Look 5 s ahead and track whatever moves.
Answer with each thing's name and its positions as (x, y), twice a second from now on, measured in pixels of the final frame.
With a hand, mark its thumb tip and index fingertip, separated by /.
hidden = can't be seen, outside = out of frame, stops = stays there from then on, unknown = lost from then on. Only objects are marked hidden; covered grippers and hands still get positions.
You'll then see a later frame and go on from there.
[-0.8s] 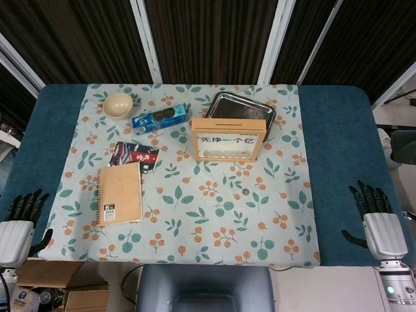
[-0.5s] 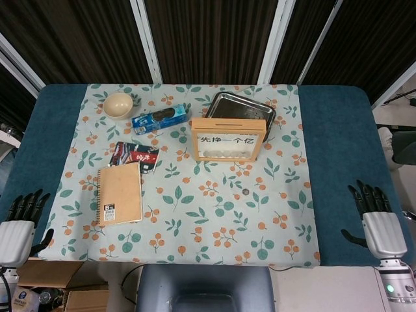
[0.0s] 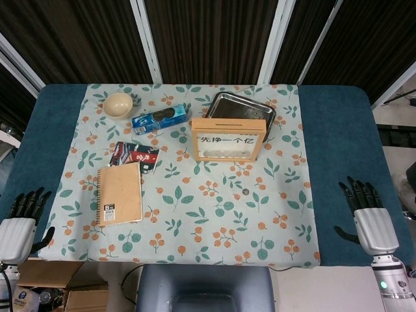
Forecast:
right robot hand: (335, 227)/(339, 183) (302, 215)/(295, 172) (281, 208)/(270, 169) (265, 202)/(253, 166) (256, 201)/(248, 174) (250, 200)/(245, 182) (248, 199)/(244, 185) (247, 198)/(244, 187) stops

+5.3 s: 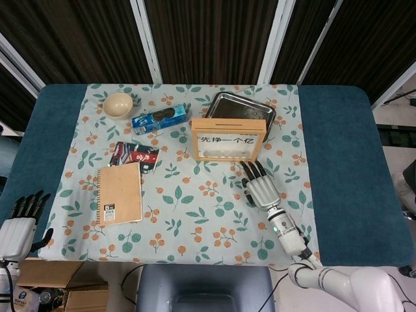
small silver coin: (246, 192) (246, 192) (246, 192) (246, 191) (245, 188) (249, 177) (254, 147) (254, 122) hidden hidden hidden
right robot hand: (247, 195)/(244, 186) (246, 196)/(243, 185) (246, 194)/(243, 186) (245, 192)/(245, 188) (245, 190)/(245, 187) (248, 179)/(249, 176) (253, 149)/(254, 146) (245, 123)/(247, 119) (231, 122)/(233, 118) (231, 124)/(232, 116) (242, 127)/(240, 102)

